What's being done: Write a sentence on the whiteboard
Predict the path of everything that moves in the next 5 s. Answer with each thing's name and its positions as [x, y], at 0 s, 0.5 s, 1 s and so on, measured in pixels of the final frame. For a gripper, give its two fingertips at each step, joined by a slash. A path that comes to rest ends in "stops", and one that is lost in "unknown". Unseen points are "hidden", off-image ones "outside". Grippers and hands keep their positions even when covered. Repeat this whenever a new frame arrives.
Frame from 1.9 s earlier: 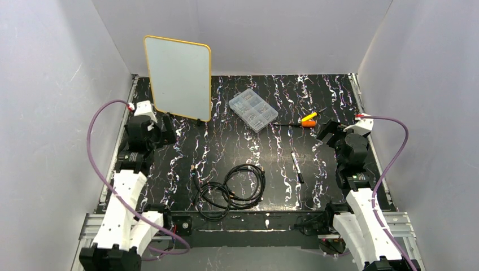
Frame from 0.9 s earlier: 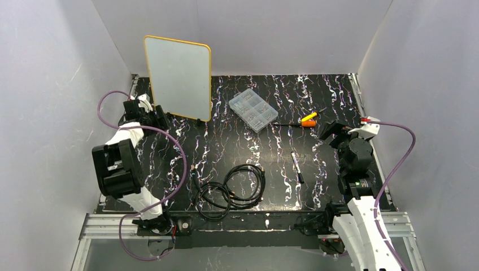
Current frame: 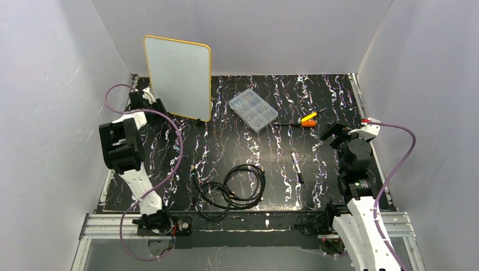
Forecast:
yellow-framed whiteboard: [180, 79] [180, 79] [180, 79] [179, 80] [178, 80] [177, 83] [178, 84] [178, 85] [178, 86] [179, 87] [186, 90]
robot's left gripper: [164, 121]/[170, 117] [165, 117]/[171, 114] [166, 116]/[170, 114] [168, 116]/[172, 116] [170, 120]/[173, 120] [172, 126]/[174, 125] [174, 129]/[177, 129] [169, 135]/[182, 132] [159, 119]/[179, 114] stops
robot's right gripper: [328, 123]/[349, 131] [327, 123]/[348, 131] [326, 123]/[348, 131] [326, 123]/[347, 131] [326, 123]/[348, 130] [312, 126]/[331, 130] [254, 139]/[272, 134] [215, 134]/[229, 130] [202, 130]/[213, 127] [203, 126]/[213, 123] [209, 123]/[211, 123]

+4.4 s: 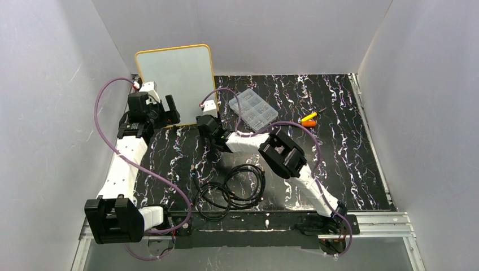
yellow-framed whiteboard: [178, 86] [185, 89] [195, 94] [215, 104] [219, 106] stops
white marker pen: hidden hidden hidden [297, 166] [297, 166] [297, 166] [297, 166] [297, 166] [296, 166] [287, 161] [261, 144]
black marker cap: hidden hidden hidden [301, 178] [301, 178] [301, 178] [301, 178] [301, 178] [299, 178] [288, 173] [260, 158]
robot's left gripper: [158, 119]/[178, 114] [157, 119]/[178, 114] [162, 117]/[182, 113] [173, 123]/[193, 122] [177, 133]/[197, 133] [178, 132]/[198, 134] [194, 125]/[213, 132] [200, 133]/[218, 141] [201, 134]/[219, 142] [208, 137]/[225, 144] [243, 155]/[258, 162]
robot's right gripper: [203, 127]/[213, 124] [208, 123]/[210, 122] [224, 132]/[226, 131] [243, 143]/[245, 142] [245, 146]/[254, 144] [248, 147]/[265, 143] [286, 148]/[303, 148] [292, 160]/[305, 160] [292, 162]/[299, 162] [294, 160]/[294, 160] [260, 139]/[260, 139]

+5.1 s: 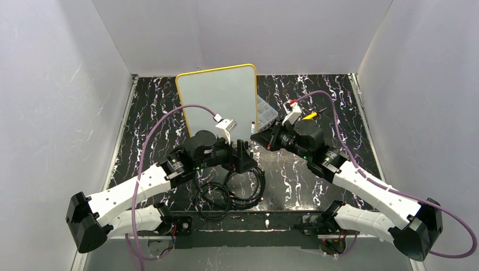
white marker pen: [252, 138] [249, 136] [240, 155] [242, 171] [242, 172] [242, 172] [247, 168] [258, 162] hidden [272, 145] [273, 141]
black marker cap: [251, 153] [246, 150] [230, 165] hidden hidden hidden hidden hidden hidden hidden hidden
robot's left gripper: [245, 158]/[257, 163] [249, 159]/[251, 159] [230, 173]/[232, 175] [230, 188]/[230, 190] [231, 188]/[232, 191] [232, 188]/[233, 190] [234, 186]/[235, 188] [240, 174]/[241, 177] [225, 183]/[226, 186] [197, 162]/[199, 162] [178, 173]/[180, 172]
robot's right gripper: [253, 135]/[253, 135] [249, 133]/[249, 133] [251, 142]/[267, 138] [243, 178]/[252, 173] [240, 175]/[243, 172] [242, 174]/[243, 173] [246, 171]/[246, 170] [258, 164]/[259, 163] [269, 160]/[270, 159] [272, 150]/[274, 148] [274, 141]/[276, 140]

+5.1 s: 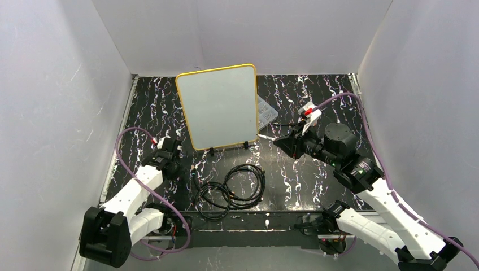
white marker pen: [273, 139] [271, 140] [262, 133] [250, 135] [247, 138] [244, 138] [237, 135] [212, 117] [196, 105] [195, 105] [197, 110]
robot's left gripper: [179, 174]/[181, 173] [172, 169]/[188, 162] [171, 122]/[188, 121] [176, 104]/[185, 105] [184, 100]/[187, 101] [186, 108]/[187, 109] [186, 113]/[187, 114] stops
robot's right gripper: [274, 141]/[276, 139] [272, 141]/[273, 140] [265, 134]/[266, 133] [252, 136]/[254, 135] [250, 139]/[251, 138] [249, 140]/[250, 138] [240, 138]/[241, 137] [211, 118]/[213, 116] [198, 107]/[200, 105] [198, 107]/[200, 105] [200, 111]/[202, 110]

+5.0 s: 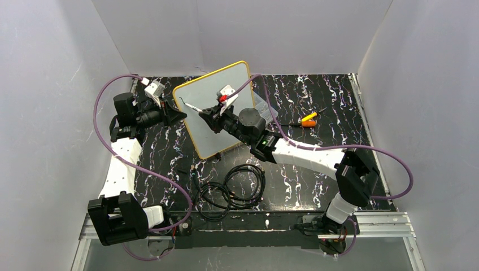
white marker pen: [197, 110] [197, 108] [198, 105] [199, 107] [201, 109] [201, 105] [201, 100] [203, 105] [206, 109] [206, 108] [206, 105]
robot's right gripper: [201, 111]/[202, 110] [201, 112]/[202, 110] [201, 107]/[202, 106] [202, 109]/[204, 107] [204, 112]/[206, 110] [204, 104]/[205, 103] [203, 102]/[205, 101] [207, 106]/[208, 105] stops

